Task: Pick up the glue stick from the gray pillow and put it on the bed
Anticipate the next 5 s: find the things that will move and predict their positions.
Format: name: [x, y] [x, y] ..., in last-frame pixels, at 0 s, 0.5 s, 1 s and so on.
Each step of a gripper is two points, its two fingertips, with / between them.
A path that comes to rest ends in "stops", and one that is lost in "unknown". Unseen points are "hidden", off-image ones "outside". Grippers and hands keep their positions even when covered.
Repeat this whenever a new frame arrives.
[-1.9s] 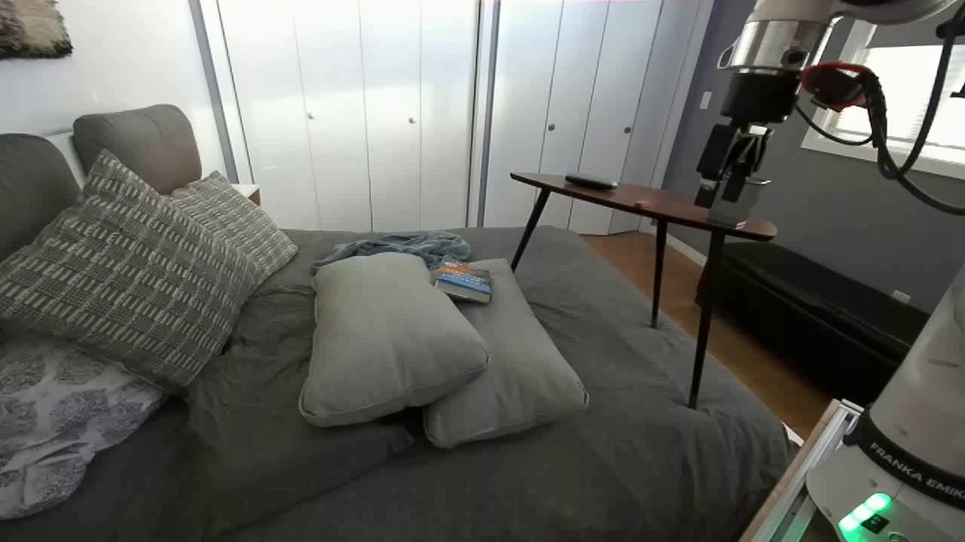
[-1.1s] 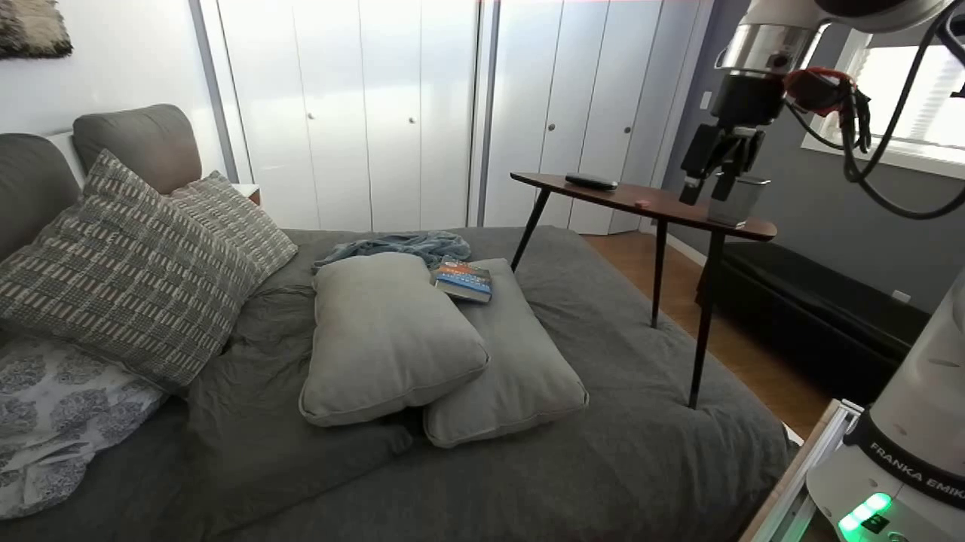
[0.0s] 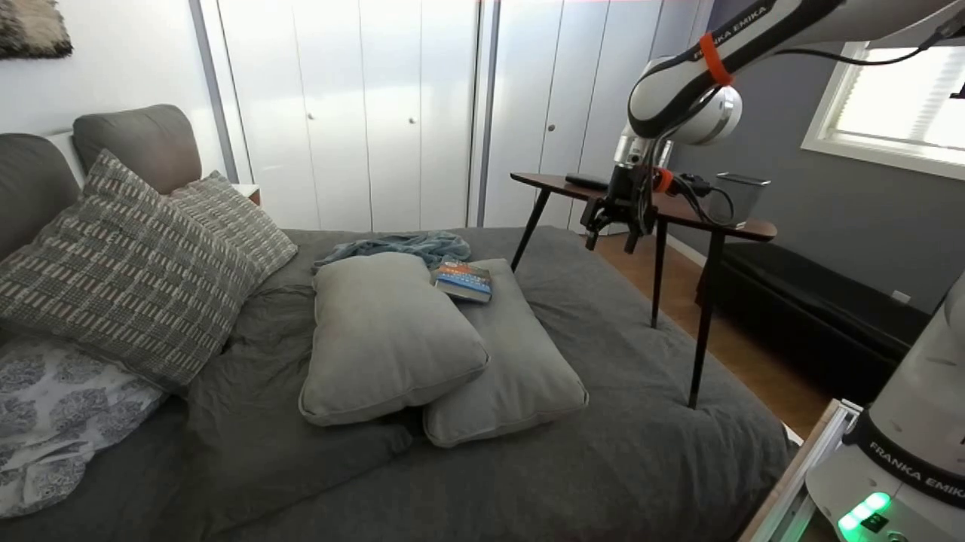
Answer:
gripper: [627, 252]/[592, 249] [624, 251]/[588, 248] [582, 254]/[547, 248] [526, 274]/[494, 266] [519, 277]/[487, 269] [511, 292]/[480, 285] [488, 300]/[461, 292] [479, 312]/[459, 305] [469, 313]/[452, 307] [459, 315]/[450, 312] [459, 299]/[449, 296]

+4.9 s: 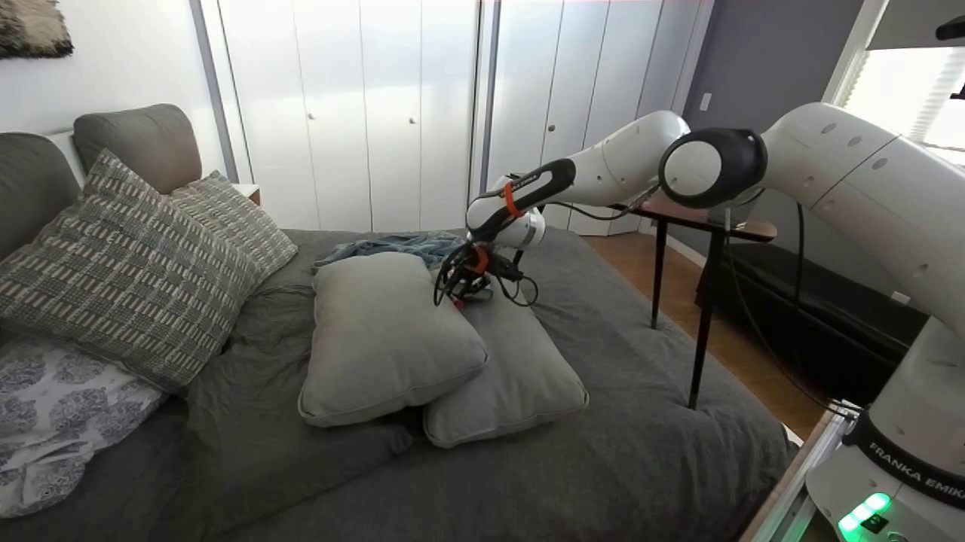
orange glue stick: [454, 298] [464, 274] [482, 243] [495, 223] hidden hidden hidden hidden hidden hidden hidden
gripper: [457, 302]/[447, 299] [467, 276]/[457, 272] [483, 233]/[474, 229] [511, 209]/[502, 206] [521, 206]/[512, 202] [534, 199]/[525, 195] [531, 184]/[521, 181] [553, 176]/[543, 175] [557, 175]/[547, 174] [568, 172]/[558, 170] [578, 158]/[569, 155]

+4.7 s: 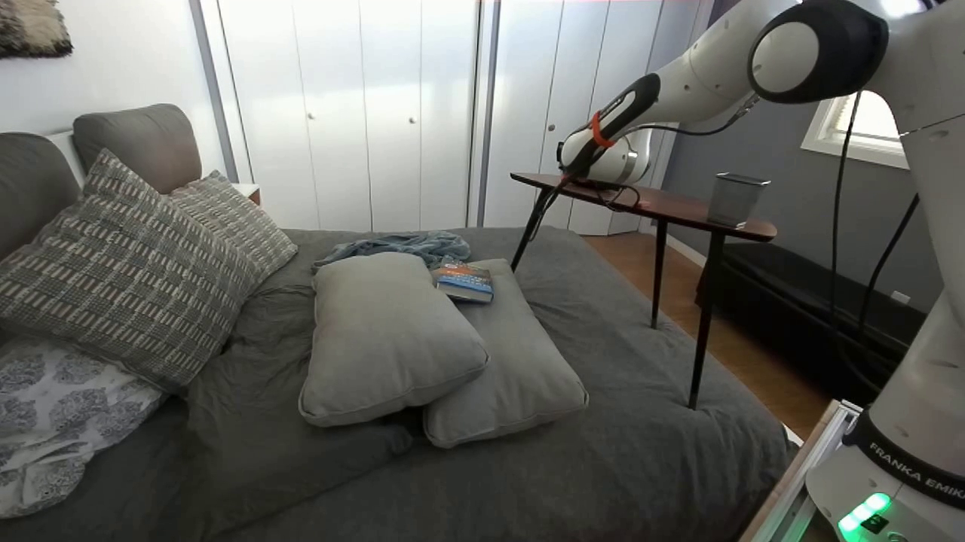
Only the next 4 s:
gripper: [569, 168]/[560, 165] [584, 159]/[574, 157] [587, 166]/[578, 165] [592, 164]/[582, 163] [585, 170]/[576, 170] [584, 171]/[575, 172] [585, 174]/[577, 176] [591, 171]/[574, 175] [568, 134]/[543, 137]

